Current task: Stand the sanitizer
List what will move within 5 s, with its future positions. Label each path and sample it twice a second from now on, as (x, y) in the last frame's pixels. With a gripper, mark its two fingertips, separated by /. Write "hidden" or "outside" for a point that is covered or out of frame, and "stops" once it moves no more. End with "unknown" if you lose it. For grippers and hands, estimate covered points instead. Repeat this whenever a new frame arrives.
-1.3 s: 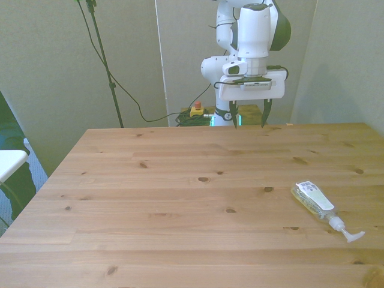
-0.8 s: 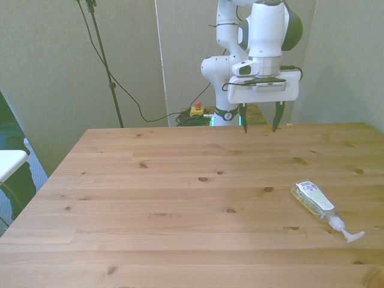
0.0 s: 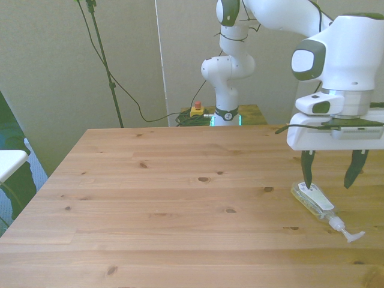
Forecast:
clear sanitizer pump bottle: (320, 206) (320, 206) (320, 206) (319, 207) (315, 207) (309, 210) (298, 209) (279, 205) (273, 214) (268, 223) (264, 230)
robot gripper: (308, 189)/(347, 189) (310, 205)/(347, 206) (311, 222)/(348, 224) (311, 229)/(342, 231) (309, 226)/(329, 227) (308, 228)/(323, 228) (294, 222)/(312, 223) (270, 207)/(287, 214) (265, 211)/(282, 219) (259, 215)/(276, 223) (255, 217)/(272, 227)

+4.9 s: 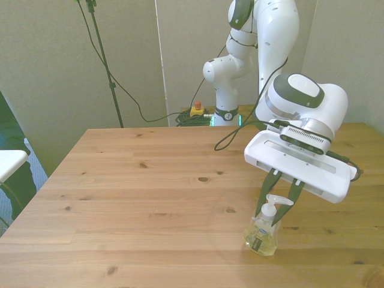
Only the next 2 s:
robot gripper: (255, 218)/(271, 227) (253, 215)/(275, 227) (251, 212)/(280, 227) (252, 199)/(289, 215) (262, 176)/(299, 184)

